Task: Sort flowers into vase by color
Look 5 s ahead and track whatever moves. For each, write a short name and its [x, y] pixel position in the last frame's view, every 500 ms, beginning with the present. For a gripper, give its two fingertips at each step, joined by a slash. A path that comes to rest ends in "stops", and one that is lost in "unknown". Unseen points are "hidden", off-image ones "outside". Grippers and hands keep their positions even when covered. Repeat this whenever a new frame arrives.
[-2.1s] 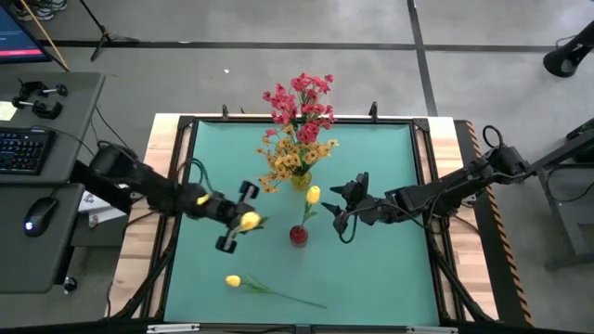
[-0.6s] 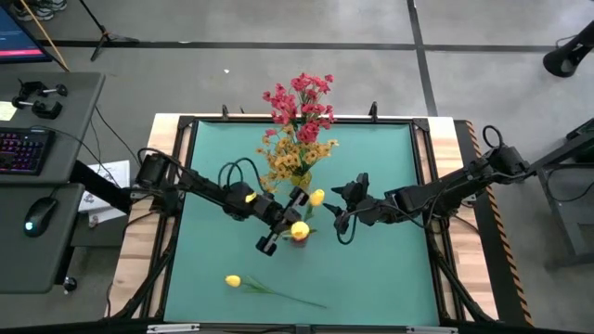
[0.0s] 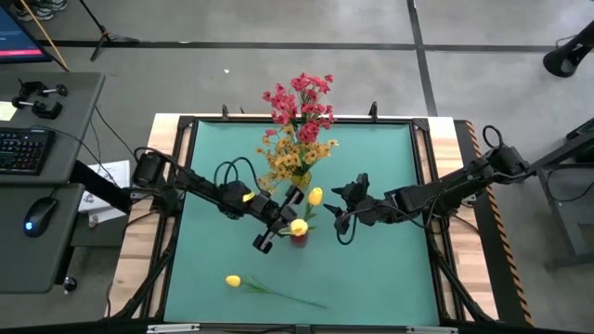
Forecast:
yellow tulip: [298, 229] [315, 229] [316, 221] [302, 231] [300, 233] stops
robot's left gripper: [305, 232]/[304, 232] [314, 232]/[314, 232] [318, 226]/[316, 229] [307, 231]/[298, 236] [304, 227]/[294, 230] [288, 216]/[277, 222] [271, 179]/[268, 190] [256, 178]/[252, 189] [239, 186]/[232, 199] stops
robot's right gripper: [324, 204]/[331, 191] [324, 204]/[331, 191] [324, 203]/[331, 190] [324, 204]/[331, 191] [324, 204]/[331, 191] [325, 204]/[332, 191] [323, 203]/[331, 190] [318, 207]/[326, 195] [310, 258]/[311, 245] [292, 298]/[294, 284] [287, 289]/[287, 273]

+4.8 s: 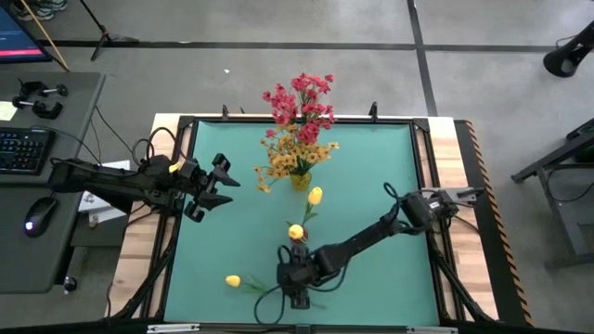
yellow tulip: [265, 289] [265, 289] [265, 289] [265, 289] [265, 289] [267, 287] [284, 277] [314, 268] [335, 265] stops
robot's left gripper: [239, 186]/[233, 199] [239, 186]/[233, 199] [240, 181]/[235, 194] [241, 173]/[238, 186] stops
robot's right gripper: [288, 291]/[289, 275] [289, 297]/[290, 281] [294, 308]/[296, 292] [297, 299]/[299, 283] [302, 303]/[301, 286] [303, 295]/[304, 284] [318, 275]/[318, 275] [348, 271]/[348, 271] [372, 280]/[372, 280] [366, 276]/[367, 275] [331, 278]/[337, 262]

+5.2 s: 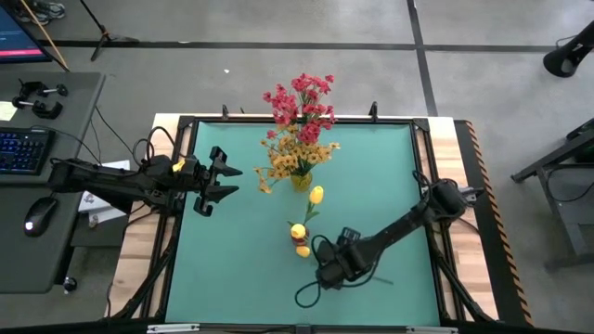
yellow tulip: [334, 263] [334, 263] [337, 263] [365, 247] [361, 208] [334, 185] [324, 190] [329, 204] [325, 205] [316, 196] [311, 209]
yellow tulip: [311, 205] [311, 205] [311, 205] [311, 205] [311, 205] [311, 205] [312, 209] [314, 222] [316, 225] [314, 227] [316, 231]
robot's right gripper: [331, 265]/[337, 250] [331, 269]/[336, 256] [338, 263]/[339, 262] [377, 253]/[377, 253] [358, 209]/[358, 209] [330, 180]/[330, 180] [316, 189]/[316, 189] [323, 207]/[323, 207] [321, 208]/[321, 208] [311, 204]/[312, 202] [311, 216]/[313, 196]

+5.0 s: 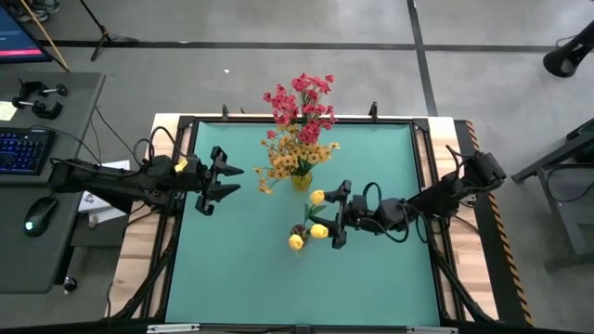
robot's left gripper: [244, 172]/[241, 185] [244, 173]/[241, 186] [249, 169]/[249, 182] [245, 166]/[246, 177] [244, 160]/[245, 171] [244, 161]/[245, 171] [244, 161]/[246, 172] [244, 161]/[245, 172] [231, 164]/[232, 175] [205, 156]/[205, 169] [220, 164]/[220, 176]
robot's right gripper: [311, 216]/[313, 196] [318, 213]/[325, 192] [334, 203]/[345, 185] [348, 194]/[360, 179] [360, 189]/[372, 178] [370, 170]/[378, 164] [371, 173]/[371, 172] [372, 170]/[373, 169] [376, 167]/[377, 166] [382, 161]/[383, 160] [382, 161]/[382, 161]

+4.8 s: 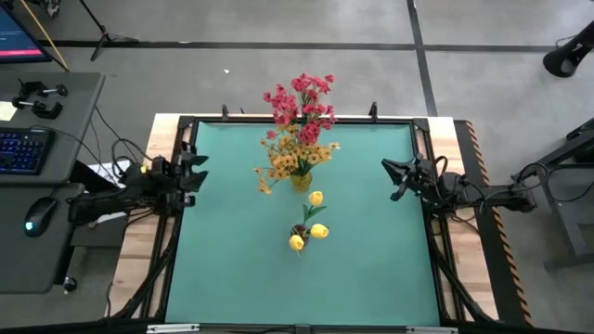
robot's left gripper: [208, 158]/[208, 170] [233, 175]/[232, 187] stops

